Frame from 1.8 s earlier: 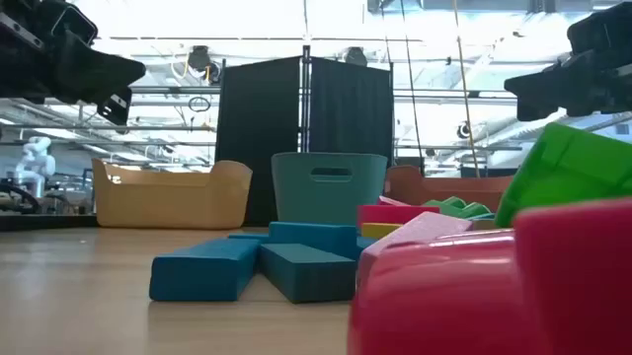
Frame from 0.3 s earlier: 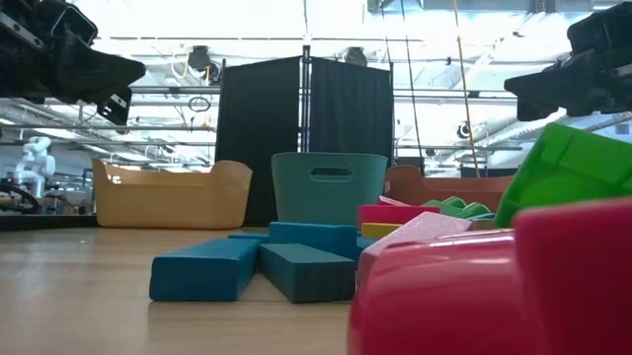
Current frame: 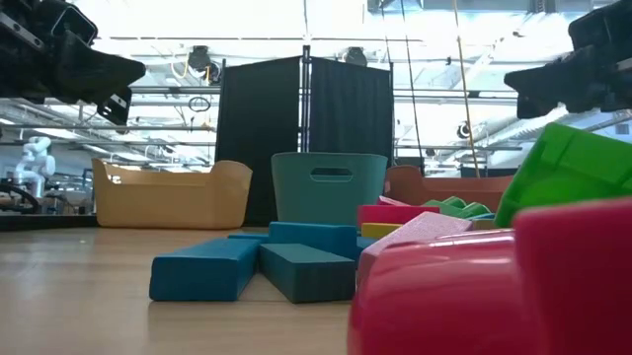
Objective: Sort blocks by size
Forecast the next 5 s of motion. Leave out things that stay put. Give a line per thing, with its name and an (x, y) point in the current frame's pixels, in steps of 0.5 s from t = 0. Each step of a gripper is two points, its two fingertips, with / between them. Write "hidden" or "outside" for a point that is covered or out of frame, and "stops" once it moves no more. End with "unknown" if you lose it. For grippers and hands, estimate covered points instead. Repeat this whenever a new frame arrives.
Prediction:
robot's left gripper: (141, 74)/(141, 74) (144, 70)/(144, 70) (154, 65)/(154, 64) (169, 84)/(169, 84) (190, 95)/(190, 95) (208, 83)/(208, 83) (212, 106)/(212, 106) (214, 120)/(214, 120) (214, 119)/(214, 119) (219, 112)/(219, 112) (258, 123)/(258, 123)
robot's right gripper: (507, 78)/(507, 78) (504, 68)/(504, 68) (485, 131)/(482, 135) (474, 136)/(470, 146) (457, 153)/(452, 160) (490, 177)/(479, 184) (526, 212)/(508, 215) (513, 228)/(498, 228) (509, 235)/(503, 235) (509, 215)/(506, 215) (466, 151)/(465, 150)

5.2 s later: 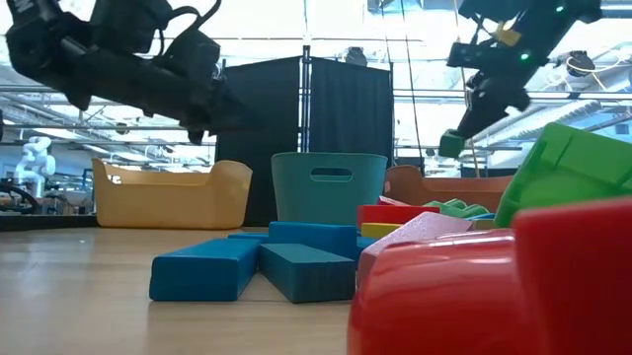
small green block: (451, 144) (445, 156) hidden hidden hidden hidden hidden hidden hidden hidden hidden
robot's left gripper: (272, 123)/(272, 123) (284, 131)/(284, 130) (290, 148)/(290, 148) (287, 160)/(288, 159) (287, 160)/(287, 156) (305, 130)/(305, 125) (338, 157)/(340, 155) (350, 173)/(352, 172) (353, 166)/(356, 165) (354, 156)/(359, 155) (357, 153)/(361, 151)
robot's right gripper: (456, 140)/(456, 140) (459, 155)/(460, 154) (458, 193)/(459, 192) (456, 198)/(457, 197) (452, 199)/(459, 195) (442, 165)/(450, 164) (456, 155)/(458, 158) (483, 138)/(481, 145) (567, 126)/(555, 139) (621, 140)/(602, 152) outside/(607, 210)

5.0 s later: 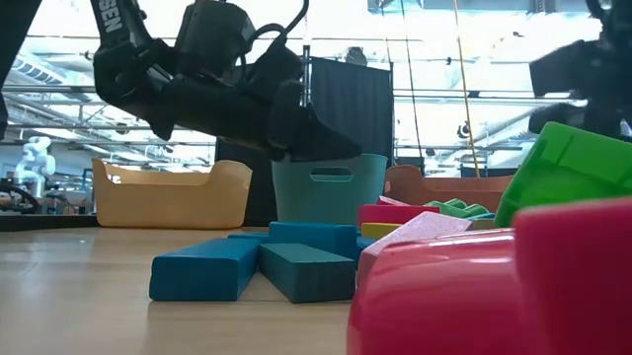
small yellow block: hidden hidden hidden hidden hidden hidden (458, 162) (440, 157) hidden hidden hidden
robot's left gripper: (357, 153)/(361, 151) (359, 146)/(362, 141) (357, 142)/(361, 138) (357, 142)/(360, 137) (357, 142)/(360, 137) (356, 143)/(360, 138) (354, 148)/(358, 144) (352, 155)/(356, 151) (351, 157)/(355, 154) (349, 164)/(352, 161) (349, 164)/(352, 161)
robot's right gripper: outside/(607, 210) outside/(598, 226) (626, 231)/(598, 226) (618, 243)/(605, 240) (603, 222)/(600, 222) (511, 159)/(510, 158) (457, 149)/(458, 149) (452, 155)/(453, 155) (453, 187)/(454, 187) (450, 203)/(454, 202) (451, 190)/(458, 188)

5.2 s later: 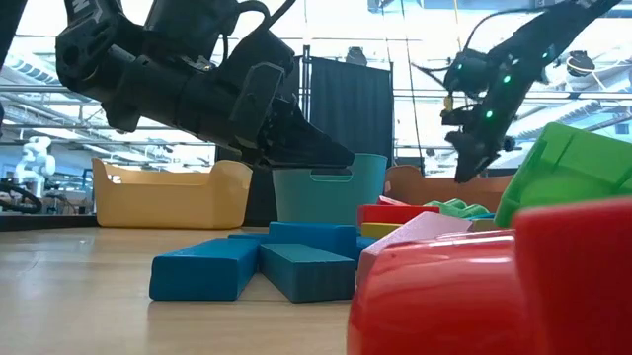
red plastic building brick: hidden hidden hidden hidden hidden (500, 201) (481, 197) (476, 196) stops
robot's right gripper: (458, 180)/(464, 179) (482, 160)/(484, 162) (527, 147)/(523, 154) outside/(626, 182) outside (527, 207)/(517, 209) (500, 208)/(491, 211) (504, 222)/(489, 220) (515, 207)/(499, 206) (515, 205)/(503, 202) (518, 227)/(506, 223)

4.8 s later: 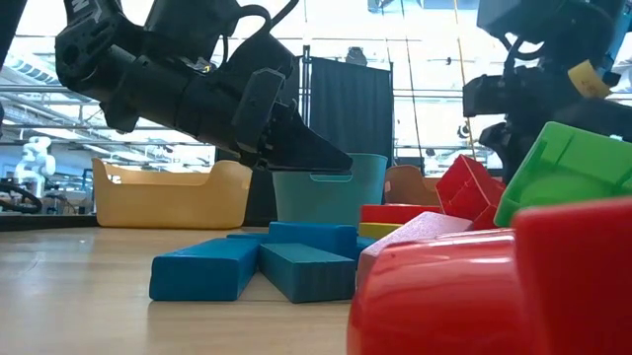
small orange-red block: hidden hidden hidden hidden (450, 140) (445, 150) (437, 168) hidden hidden hidden hidden
robot's left gripper: (345, 168)/(349, 166) (346, 167)/(350, 165) (345, 169)/(349, 167) (345, 169)/(349, 167) (345, 169)/(349, 167) (345, 169)/(349, 167) (344, 171)/(348, 169) (341, 177)/(345, 176) stops
robot's right gripper: (520, 220)/(509, 216) (519, 228)/(508, 225) (513, 235)/(507, 234) (508, 211)/(505, 210) (467, 145)/(467, 145) (452, 152)/(454, 151) (451, 172)/(452, 172) (454, 209)/(457, 208) (445, 198)/(452, 196) (446, 167)/(452, 166) (448, 149)/(450, 151)

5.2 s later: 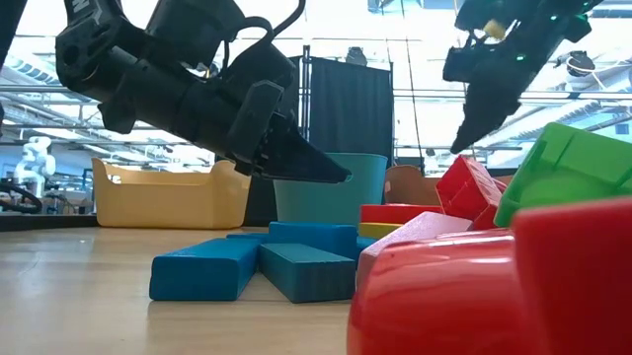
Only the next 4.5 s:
small tan wooden block: hidden hidden hidden hidden hidden hidden (463, 163) (450, 164) hidden hidden
robot's right gripper: (458, 150)/(456, 152) (505, 164)/(493, 166) (531, 210)/(513, 209) (537, 242)/(520, 238) (523, 238)/(518, 237) (494, 181)/(492, 180) (463, 156)/(463, 155) (461, 156)/(463, 155) (456, 197)/(458, 196) (453, 202)/(460, 200)

